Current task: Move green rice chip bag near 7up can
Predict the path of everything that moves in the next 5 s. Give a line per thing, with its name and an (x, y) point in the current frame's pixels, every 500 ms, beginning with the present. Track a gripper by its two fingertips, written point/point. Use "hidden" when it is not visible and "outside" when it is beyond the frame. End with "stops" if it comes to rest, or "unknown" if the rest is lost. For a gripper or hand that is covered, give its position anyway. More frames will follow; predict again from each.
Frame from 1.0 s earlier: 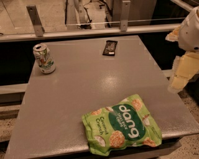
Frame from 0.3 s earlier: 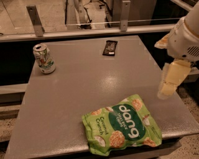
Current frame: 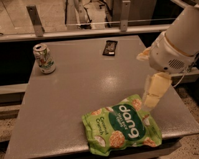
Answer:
green rice chip bag: (121, 126) (121, 126) (121, 126) (121, 126) (121, 126) (122, 124) (130, 108) (141, 85) (138, 77) (115, 64) (95, 58)
robot gripper: (146, 109)/(137, 58) (127, 123)/(117, 69) (117, 139)/(106, 81) (115, 151)/(104, 91) (107, 152)/(100, 103) (105, 136)/(102, 105) (112, 114)/(111, 91) (123, 89)/(123, 70) (122, 79)/(123, 61) (102, 66)/(105, 49) (83, 59)/(86, 44)

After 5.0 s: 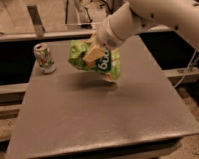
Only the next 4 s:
green rice chip bag: (95, 58) (90, 62) (85, 64) (79, 65) (76, 66) stops
robot gripper: (83, 59)/(86, 44) (78, 63)/(80, 49) (72, 65)/(75, 51) (65, 67)/(69, 53) (62, 68)/(65, 53) (63, 71)/(67, 49) (70, 75)/(76, 39) (84, 71)/(92, 33) (106, 73)/(114, 29)

